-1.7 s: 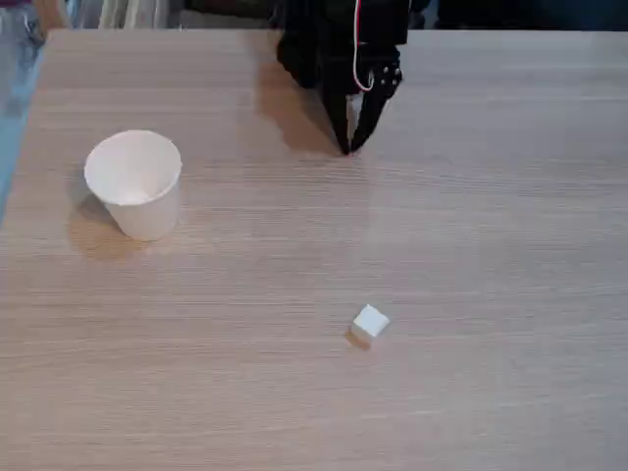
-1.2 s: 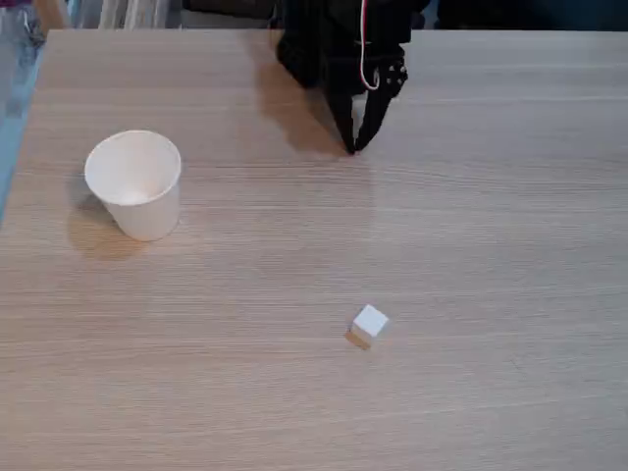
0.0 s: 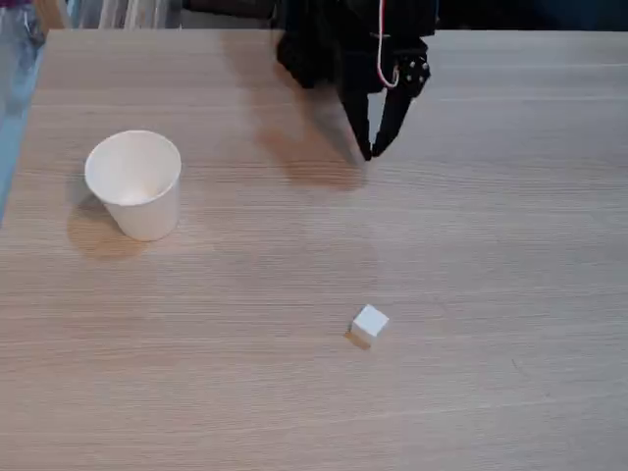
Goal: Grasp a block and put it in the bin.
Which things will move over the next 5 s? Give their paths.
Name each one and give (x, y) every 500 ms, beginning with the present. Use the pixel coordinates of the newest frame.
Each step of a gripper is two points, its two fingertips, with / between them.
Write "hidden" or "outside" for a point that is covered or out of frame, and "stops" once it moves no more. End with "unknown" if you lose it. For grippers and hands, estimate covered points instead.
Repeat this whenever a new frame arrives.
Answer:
gripper: (372, 160)/(372, 160) (365, 179)/(388, 178) (372, 203)/(408, 202) (371, 211)/(406, 216) (381, 234)/(416, 244) (375, 278)/(414, 290) (366, 306)/(410, 321) (343, 314)/(387, 332) (358, 314)/(403, 330) (360, 316)/(402, 332) (348, 321)/(387, 337)

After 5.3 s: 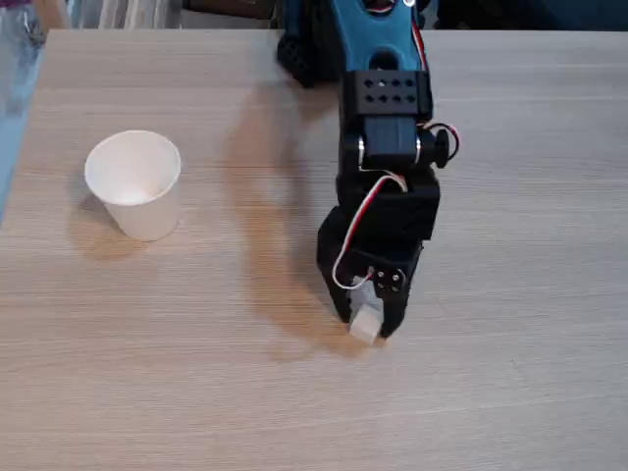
small white block: (366, 324) (320, 300) (274, 276) (216, 235) (162, 193) (127, 158) (129, 153) (138, 195) (139, 205) stops
gripper: (349, 324)/(383, 337) (344, 323)/(362, 330) (305, 313)/(325, 319) (209, 243)/(230, 250) (149, 198)/(168, 207) (116, 163)/(131, 175) (128, 156)/(143, 168) (130, 159)/(161, 183) (143, 175)/(151, 180) (223, 187)/(224, 187) (314, 189)/(314, 189)

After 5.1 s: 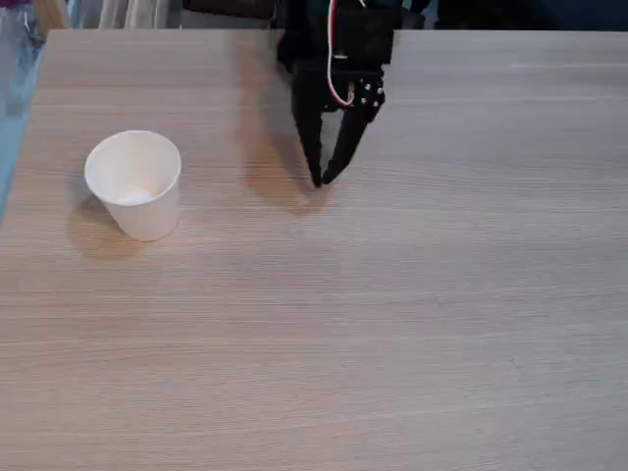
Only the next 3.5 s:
gripper: (322, 188)/(322, 188) (338, 185)/(338, 185) (336, 164)/(336, 164) (332, 153)/(332, 153) (333, 153)/(333, 153) (338, 153)/(339, 153) stops

